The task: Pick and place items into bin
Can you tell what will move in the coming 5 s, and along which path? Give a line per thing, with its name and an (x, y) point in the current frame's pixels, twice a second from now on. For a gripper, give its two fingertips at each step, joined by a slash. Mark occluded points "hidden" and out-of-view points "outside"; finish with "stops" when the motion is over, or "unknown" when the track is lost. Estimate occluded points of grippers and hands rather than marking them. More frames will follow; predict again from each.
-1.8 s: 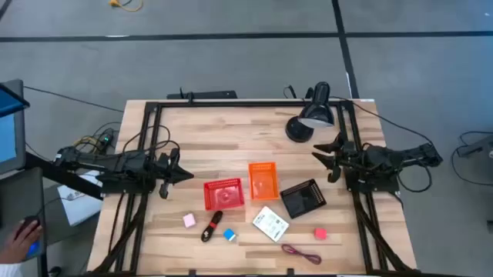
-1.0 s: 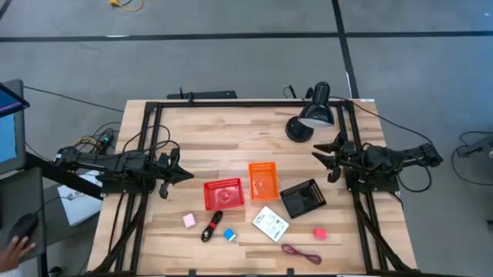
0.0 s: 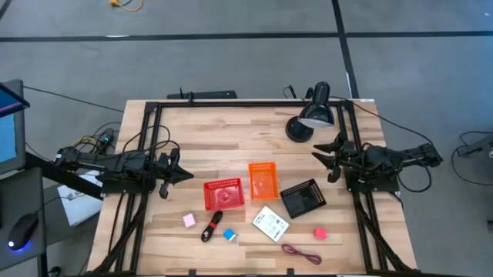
robot's left gripper: (194, 177)/(194, 177) (194, 177)/(194, 177) (194, 177)/(194, 177) (194, 177)/(194, 177) (194, 177)/(194, 177) (194, 174)/(194, 174) (171, 167)/(171, 167) (197, 176)/(196, 177) (214, 192)/(209, 200) (190, 210)/(185, 216) (187, 208)/(184, 214)

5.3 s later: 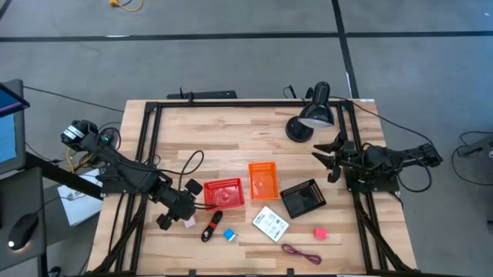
robot's left gripper: (195, 210)/(190, 216) (191, 204)/(186, 211) (188, 217)/(181, 221) (192, 218)/(182, 224) (194, 214)/(185, 221) (192, 218)/(181, 225) (196, 214)/(179, 224) (197, 216)/(183, 224) (195, 219)/(185, 224) (194, 218)/(185, 223) (199, 216)/(190, 222)

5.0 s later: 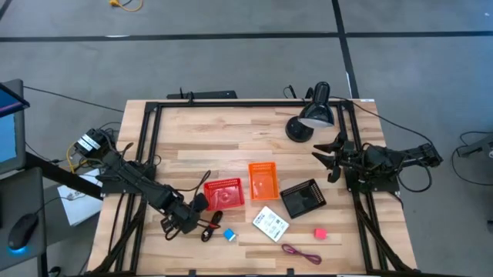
light pink plug adapter: hidden hidden hidden (196, 207) (211, 202) (226, 198) hidden hidden hidden hidden hidden
robot's left gripper: (199, 216)/(190, 222) (200, 215)/(192, 222) (200, 216)/(194, 224) (199, 200)/(195, 210) (225, 186)/(222, 196) (230, 195)/(222, 201) (232, 192)/(224, 197) (236, 191)/(227, 194) (242, 191)/(234, 195) (242, 190)/(232, 194) (249, 186)/(239, 192)

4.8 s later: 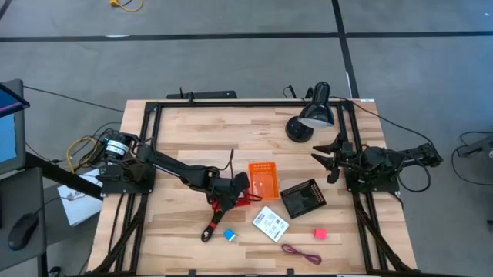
robot's left gripper: (244, 189)/(234, 194) (243, 173)/(233, 178) (209, 148)/(205, 161) (184, 137)/(188, 153) (187, 146)/(191, 160) (190, 159)/(193, 173) (193, 159)/(198, 173) stops
robot's right gripper: (311, 154)/(313, 148) (311, 154)/(313, 148) (311, 154)/(312, 148) (338, 148)/(338, 140) (303, 178)/(301, 170) (307, 226)/(308, 221) (329, 232)/(333, 227) (326, 237)/(329, 229) (321, 238)/(323, 226) (319, 239)/(321, 227) (314, 239)/(315, 232)

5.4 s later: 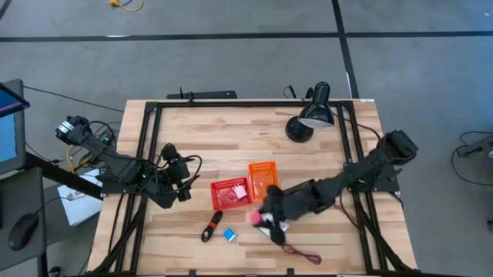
coral pink plug adapter: (256, 219) (236, 182) hidden hidden hidden hidden hidden hidden (218, 199) stops
orange basket: (265, 181) (265, 181) (265, 181) (265, 181) (265, 180) (264, 180) (260, 179) (257, 178) stops
robot's left gripper: (195, 160)/(200, 174) (195, 161)/(200, 175) (195, 161)/(200, 175) (195, 161)/(200, 175) (195, 161)/(200, 175) (195, 161)/(200, 175) (195, 161)/(200, 175) (195, 168)/(198, 182) (209, 191)/(205, 207) (211, 200)/(205, 215) (224, 229)/(214, 241)
robot's right gripper: (252, 224)/(252, 216) (231, 189)/(233, 184) (226, 191)/(230, 186) (229, 193)/(235, 189) (228, 198)/(234, 194) (224, 200)/(229, 195) (223, 199)/(228, 195) (212, 203)/(215, 198) (235, 223)/(236, 216) (248, 237)/(249, 229) (252, 234)/(254, 227)

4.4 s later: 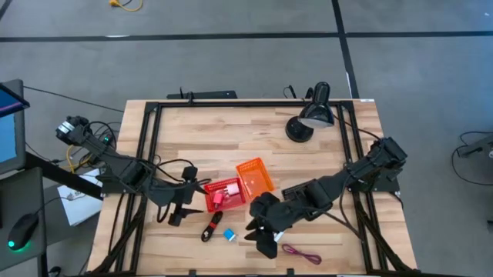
blue plug adapter: (230, 235) (230, 235) (230, 235) (230, 235) (230, 235) (230, 235) (230, 235) (230, 236) (233, 234) (228, 205) hidden
robot's left gripper: (209, 195)/(204, 211) (222, 226)/(212, 239) (231, 233)/(221, 244) (234, 231)/(224, 242) (236, 232)/(226, 243) (235, 232)/(225, 243) (235, 229)/(226, 240) (233, 232)/(226, 241) (236, 233)/(231, 239) (230, 199)/(226, 205) (225, 183)/(222, 190)
robot's right gripper: (245, 237)/(246, 229) (252, 234)/(254, 227) (252, 235)/(254, 228) (252, 235)/(254, 228) (253, 234)/(254, 227) (252, 234)/(254, 226) (252, 234)/(254, 227) (252, 234)/(254, 227) (252, 234)/(254, 227) (253, 236)/(254, 228) (256, 241)/(257, 234)

